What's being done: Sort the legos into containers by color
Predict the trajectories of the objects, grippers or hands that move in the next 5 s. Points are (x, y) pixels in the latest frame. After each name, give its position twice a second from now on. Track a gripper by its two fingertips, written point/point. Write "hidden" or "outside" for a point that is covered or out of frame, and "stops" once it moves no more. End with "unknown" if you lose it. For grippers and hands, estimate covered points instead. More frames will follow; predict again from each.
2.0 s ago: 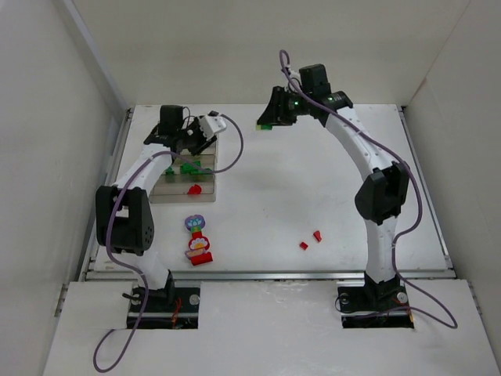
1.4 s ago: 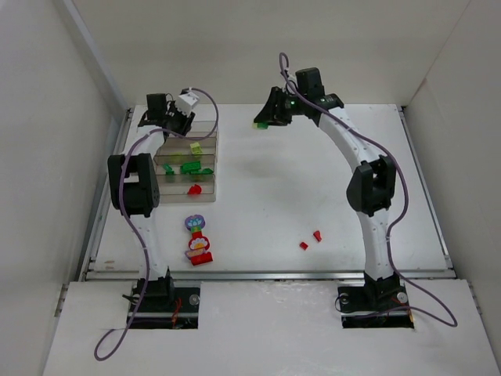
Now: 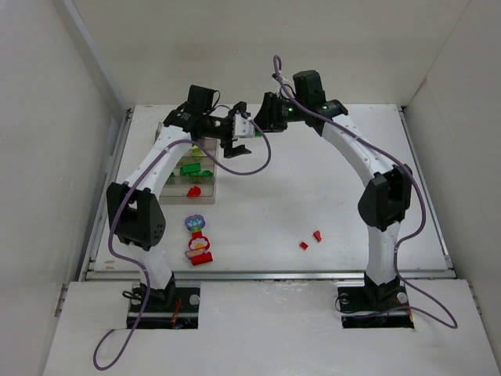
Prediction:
lime green brick: hidden hidden hidden (222, 136) hidden (185, 150) (185, 150) hidden hidden hidden hidden
small green brick: (258, 133) (258, 136) (258, 138) (264, 142) (269, 137) (270, 134) (259, 133) (254, 138) (254, 140) (256, 139) hidden
robot's left gripper: (252, 124)/(251, 151) (253, 133)/(253, 143) (251, 134)/(252, 143) (239, 133)/(241, 142) (180, 135)/(186, 139) (173, 137)/(189, 151) (213, 105)/(222, 135) (249, 122)/(252, 143) (251, 127)/(254, 152) (252, 135)/(254, 143) (188, 158)/(192, 164)
robot's right gripper: (248, 129)/(253, 130) (249, 135)/(254, 135) (250, 135)/(257, 136) (255, 137)/(260, 138) (268, 129)/(273, 131) (267, 129)/(272, 131) (258, 126)/(264, 128) (248, 138)/(254, 139) (249, 138)/(254, 139) (245, 136)/(257, 137) (254, 136)/(270, 138)

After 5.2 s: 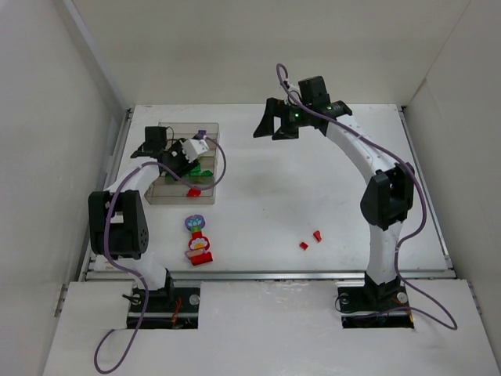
red sloped brick: (317, 236) (317, 236) (317, 236) hidden hidden hidden (205, 188) stops
robot's left gripper: (181, 159)/(187, 171) (170, 134)/(190, 154) (161, 145)/(188, 156) (153, 165)/(182, 173) (147, 172)/(177, 177) (121, 178)/(153, 174) (122, 174)/(154, 170) (125, 176)/(156, 173) stops
robot's right gripper: (254, 135)/(271, 138) (284, 165)/(308, 166) (312, 231)/(328, 229) (314, 237)/(321, 237) (277, 185)/(282, 184) (203, 174)/(207, 171) (193, 188)/(208, 174) (245, 200)/(264, 183) (295, 248)/(315, 236) (300, 252)/(312, 245) (298, 239)/(301, 237)

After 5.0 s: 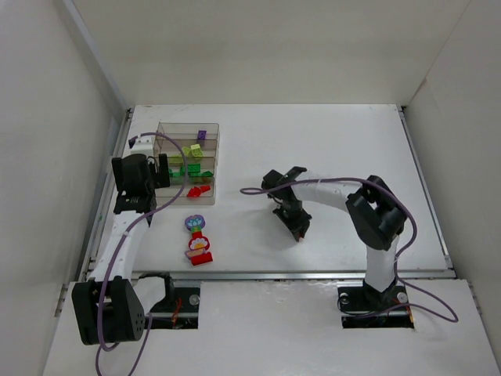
tiny red brick: (301, 237) hidden hidden (198, 192) (198, 192) hidden (198, 192) hidden hidden (200, 191) (200, 191)
red square brick: (196, 234) (196, 234) (196, 234) (196, 234) (196, 234) (196, 234) hidden hidden (220, 207) (232, 150) (236, 132)
red flower lego stack: (200, 251) (200, 251) (200, 251) (200, 251) (200, 251) (200, 251) (200, 251) (205, 243) (223, 223) (245, 157) (251, 136)
robot's left gripper: (126, 175)/(158, 172) (125, 175)/(157, 172) (124, 174)/(156, 171) (124, 174)/(156, 171) (180, 182)/(189, 208) (195, 205)/(180, 229) (200, 214)/(185, 233) (202, 214)/(195, 222) (218, 194)/(215, 204) (218, 134)/(226, 142) (217, 133)/(226, 141)
robot's right gripper: (298, 239)/(301, 237) (213, 157)/(216, 155) (194, 188)/(197, 186) (189, 193)/(206, 180) (220, 151)/(244, 141) (246, 158)/(270, 152) (250, 169)/(273, 162) (250, 169)/(274, 162) (267, 150)/(292, 147) (269, 133)/(291, 131) (252, 142)/(268, 143)

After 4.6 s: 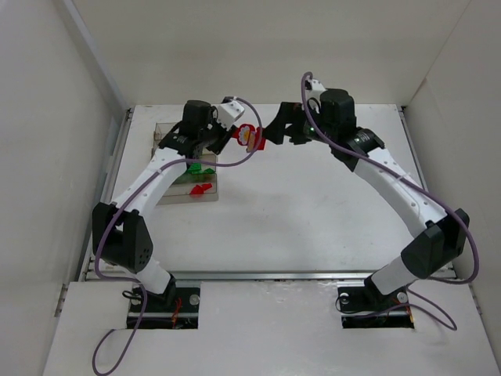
purple flower piece: hidden hidden hidden hidden hidden (191, 164) (181, 135) (179, 121) (180, 124) (171, 140) (171, 140)
green square brick: hidden hidden hidden hidden (218, 140) (221, 143) (233, 138) (241, 129) (243, 125) (242, 123) (239, 130)
red square brick: (236, 133) (236, 132) (231, 135) (227, 137) (224, 139) (226, 143) (239, 138) (246, 130) (248, 125) (247, 124) (244, 130)
red flower lego stack: (251, 137) (251, 136) (248, 137) (244, 139) (241, 140) (243, 143) (255, 139) (263, 131) (264, 127) (263, 126) (260, 131)
robot's left gripper: (217, 133)/(225, 140) (217, 134)/(226, 141) (214, 137)/(223, 144) (180, 154)/(189, 160) (194, 193)/(199, 204) (184, 169)/(191, 177) (179, 144)/(186, 150) (173, 127)/(182, 130) (175, 128)/(184, 131) (170, 122)/(187, 132) (204, 112)/(209, 138)
robot's right gripper: (262, 133)/(282, 131) (253, 142)/(266, 143) (256, 142)/(262, 143) (260, 140)/(265, 140) (246, 143)/(251, 143) (248, 147)/(253, 147) (263, 143)/(268, 143) (266, 136)/(272, 136) (267, 132)/(273, 132) (267, 130)/(273, 131) (264, 135)/(270, 134)

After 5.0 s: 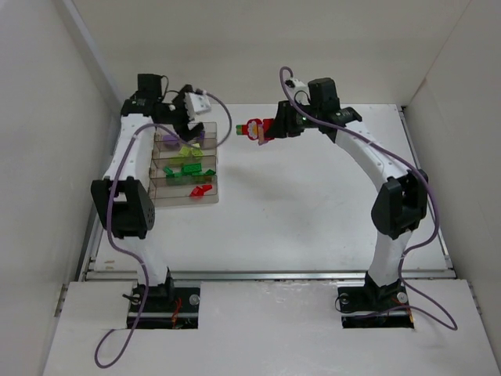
red square brick: (244, 130) hidden hidden hidden hidden hidden (233, 131) (234, 141) (241, 150) (250, 139) (249, 135)
red flower lego stack: (261, 130) (255, 140) (253, 140) (256, 138) (257, 132) hidden (276, 130) (290, 165) (287, 168) stops
robot's left gripper: (198, 110)/(205, 134) (235, 135)/(233, 158) (236, 138)/(236, 149) (240, 135)/(241, 146) (243, 129)/(245, 140) (242, 128)/(245, 138) (227, 128)/(231, 136) (231, 139)/(234, 147) (238, 150)/(240, 158) (249, 134)/(249, 143) (250, 128)/(251, 137)
robot's right gripper: (265, 135)/(271, 134) (258, 144)/(263, 142) (258, 144)/(263, 142) (246, 143)/(256, 139) (246, 138)/(252, 137) (247, 133)/(251, 133) (265, 135)/(270, 136) (281, 172)/(289, 173) (279, 162)/(300, 161) (256, 128)/(268, 128) (250, 131)/(258, 133)

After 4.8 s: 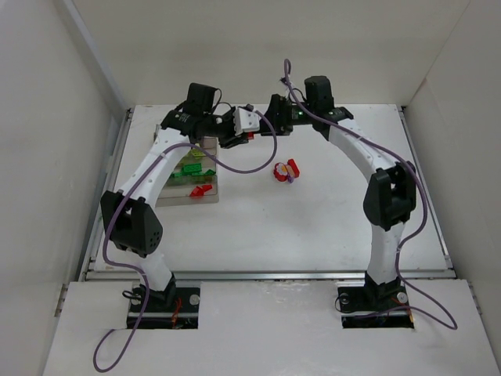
red square brick: (250, 136) (248, 134) (246, 134) (249, 136) (251, 136) (258, 144) (268, 145) (269, 145) (264, 142) (260, 139) hidden
robot's left gripper: (248, 131)/(249, 141) (250, 130)/(251, 139) (240, 130)/(242, 139) (245, 132)/(247, 141) (247, 131)/(249, 140) (243, 141)/(245, 150) (193, 163)/(196, 171) (180, 159)/(185, 166) (176, 155)/(188, 171) (155, 134)/(176, 140) (121, 164)/(147, 158)
robot's right gripper: (251, 131)/(259, 134) (251, 133)/(260, 134) (259, 128)/(270, 130) (241, 130)/(250, 131) (244, 134)/(250, 135) (249, 145)/(253, 145) (267, 145)/(272, 147) (265, 145)/(270, 147) (264, 144)/(269, 145) (232, 141)/(237, 139) (197, 192)/(203, 187)

